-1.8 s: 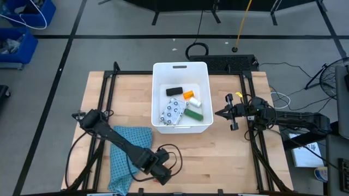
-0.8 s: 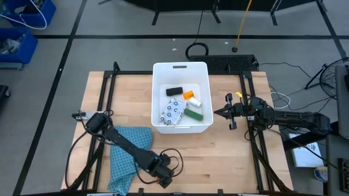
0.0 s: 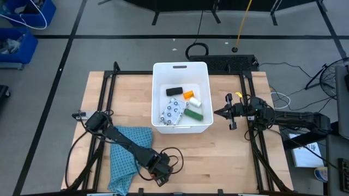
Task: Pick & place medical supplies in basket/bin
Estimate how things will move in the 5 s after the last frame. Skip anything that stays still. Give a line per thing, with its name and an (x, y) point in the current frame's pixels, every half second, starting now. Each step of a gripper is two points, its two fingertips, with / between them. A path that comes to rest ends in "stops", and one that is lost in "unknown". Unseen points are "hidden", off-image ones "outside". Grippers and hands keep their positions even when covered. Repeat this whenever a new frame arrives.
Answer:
red bottle with white cap: (159, 175) (166, 161) (143, 120) (140, 102) (136, 99) (141, 87) (164, 91) (191, 106) (191, 125) stops
robot's left gripper: (156, 170)/(159, 176) (163, 165)/(165, 172) (147, 118)/(147, 126) (140, 93)/(140, 101) (136, 93)/(137, 100) (142, 86)/(143, 91) (175, 82)/(175, 89) (190, 104)/(188, 109) (191, 123)/(188, 127) (188, 122)/(185, 127) (192, 113)/(188, 122)
robot's right gripper: (214, 113)/(214, 113) (214, 113)/(214, 113) (214, 113)/(214, 113) (213, 113)/(213, 113) (213, 114)/(213, 114) (213, 114)/(213, 114) (215, 110)/(215, 110) (215, 104)/(215, 104) stops

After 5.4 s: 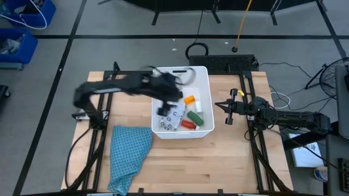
red bottle with white cap: (190, 125) (190, 125) (190, 125) (191, 125) (191, 124) (192, 124) (191, 121) (190, 118) stops
robot's left gripper: (181, 94)/(178, 106) (155, 109)/(155, 110) (154, 134)/(154, 134) (163, 145)/(163, 145) (165, 139)/(165, 139) (166, 138)/(166, 138) (166, 133)/(166, 133) (165, 133)/(165, 133) (147, 124)/(147, 124) (136, 112)/(136, 112) (132, 116)/(132, 116)
robot's right gripper: (215, 104)/(215, 104) (218, 103)/(218, 103) (220, 106)/(220, 106) (224, 115)/(224, 115) (220, 144)/(220, 144) (205, 142)/(205, 142) (201, 134)/(201, 134) (200, 132)/(200, 132) (212, 128)/(212, 128) (218, 122)/(218, 122) (220, 122)/(220, 122)

